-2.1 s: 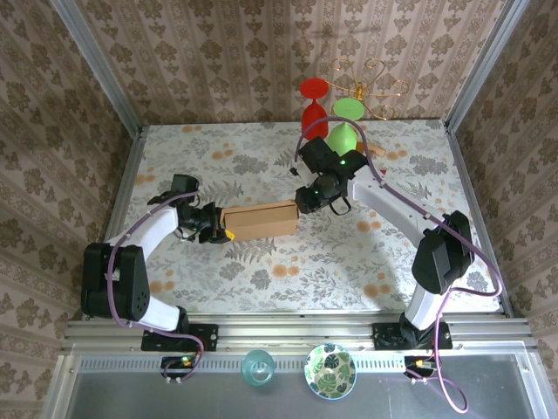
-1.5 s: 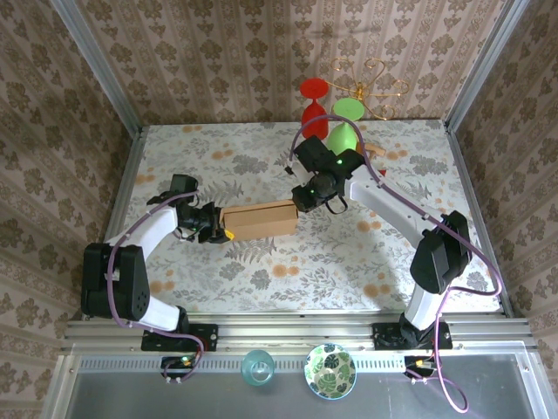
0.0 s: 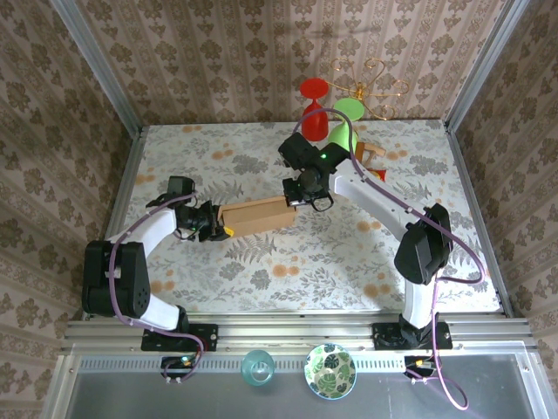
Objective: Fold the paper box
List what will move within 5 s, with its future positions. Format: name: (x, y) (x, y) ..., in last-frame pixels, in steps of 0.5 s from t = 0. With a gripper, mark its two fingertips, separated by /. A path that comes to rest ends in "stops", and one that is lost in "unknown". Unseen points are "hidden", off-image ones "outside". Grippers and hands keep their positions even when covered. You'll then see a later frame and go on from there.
robot's left gripper: (232, 231)/(230, 220) (230, 231)/(228, 214) (212, 228)/(211, 204) (199, 203)/(209, 198) (208, 204)/(222, 203) (212, 204)/(225, 205) (216, 202)/(221, 202) (218, 202)/(220, 201) stops

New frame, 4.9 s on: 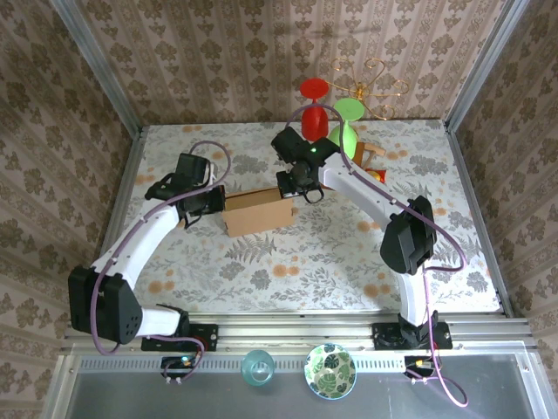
brown cardboard box: (257, 211) (259, 213) (260, 215) (260, 215) (261, 215) (260, 215) (260, 215) (260, 215) (260, 215) (264, 216) (276, 229)
robot's left gripper: (221, 203)/(221, 203) (221, 205)/(221, 205) (221, 205)/(222, 205) (221, 205)/(222, 205) (223, 206)/(224, 206) (217, 212)/(229, 210) (210, 210)/(219, 198) (220, 215)/(224, 207) (222, 215)/(224, 212) (228, 216)/(229, 215) (238, 249)/(242, 247)
robot's right gripper: (290, 192)/(291, 192) (289, 192)/(292, 192) (294, 182)/(311, 189) (291, 184)/(300, 205) (288, 192)/(293, 207) (288, 194)/(292, 206) (288, 195)/(292, 206) (288, 195)/(292, 206) (291, 201)/(293, 207) (301, 201)/(308, 211) (338, 213)/(347, 221)

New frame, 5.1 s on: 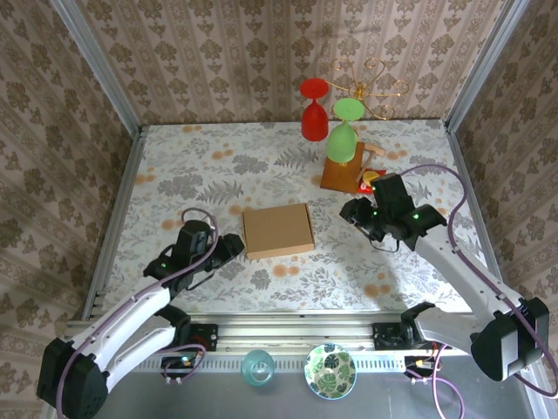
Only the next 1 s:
robot's left gripper: (234, 247)/(242, 242) (173, 215)/(201, 200) (167, 225)/(198, 222)
robot's right gripper: (344, 214)/(356, 223) (390, 191)/(424, 204) (385, 209)/(417, 213)

